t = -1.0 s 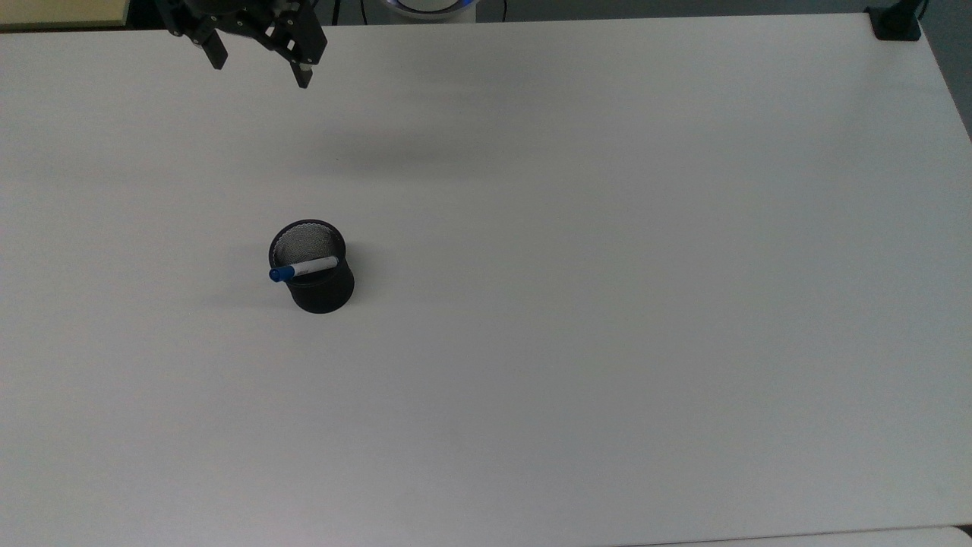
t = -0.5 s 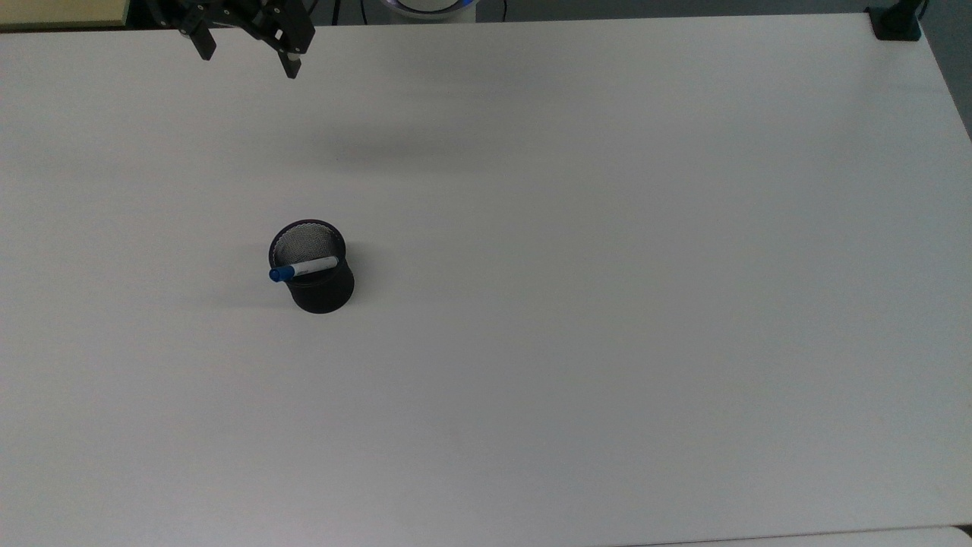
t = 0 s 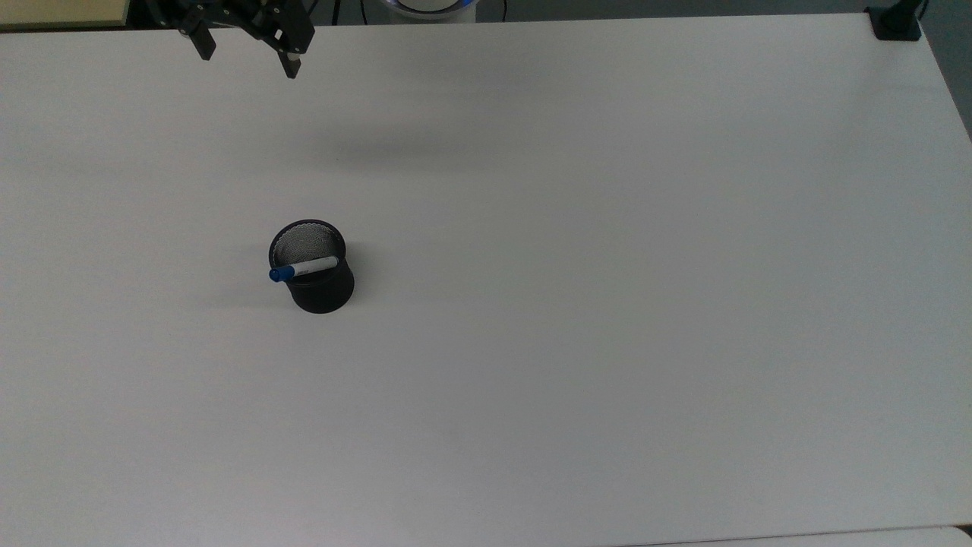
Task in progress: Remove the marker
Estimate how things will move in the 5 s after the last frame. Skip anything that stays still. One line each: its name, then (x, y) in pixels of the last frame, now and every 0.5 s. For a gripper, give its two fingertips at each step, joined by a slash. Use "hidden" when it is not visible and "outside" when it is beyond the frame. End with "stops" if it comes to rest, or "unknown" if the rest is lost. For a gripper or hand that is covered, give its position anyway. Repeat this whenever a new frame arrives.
white marker with blue cap: (304, 269) (304, 269) (304, 269) (304, 269) (304, 269) (304, 269) (304, 269) (304, 269) (303, 269) (299, 268) (271, 257)
gripper: (216, 58)/(292, 74) (216, 58)/(292, 74) (220, 62)/(296, 77) (219, 92)/(292, 108) (230, 163)/(299, 178) (221, 210)/(284, 226) (230, 239)/(287, 256) (252, 256)/(297, 270) (261, 272)/(301, 285) (280, 281)/(292, 285) (244, 266)/(256, 270)

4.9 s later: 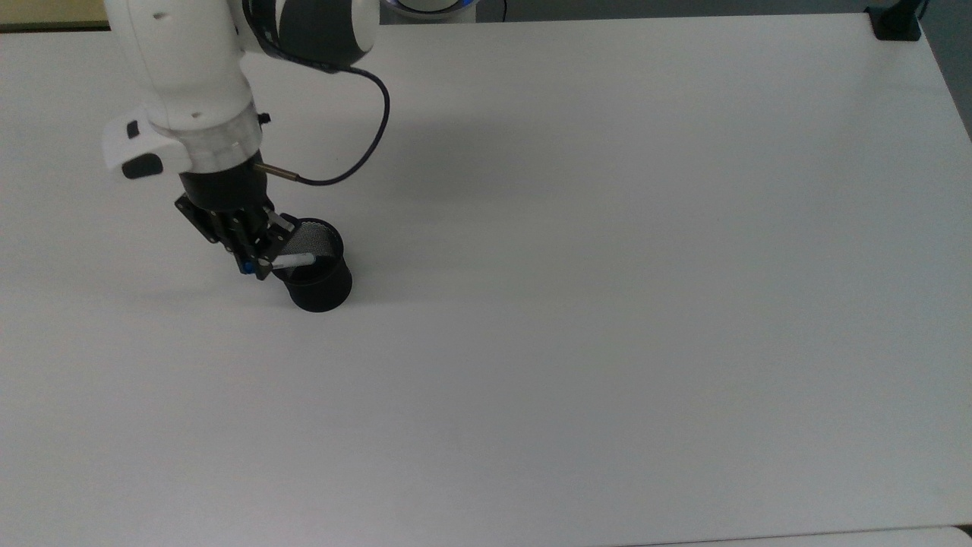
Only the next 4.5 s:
white marker with blue cap: (278, 263) (220, 211) (263, 149) (388, 142) (461, 156) (490, 193) (485, 200) (480, 205) (461, 223) (450, 223)
gripper: (252, 271)/(264, 275) (183, 213)/(194, 217) (232, 159)/(244, 160) (373, 166)/(386, 164) (453, 187)/(466, 184) (485, 227)/(497, 225) (480, 236)/(492, 235) (475, 239)/(490, 238) (443, 241)/(508, 239) (400, 188)/(475, 200)

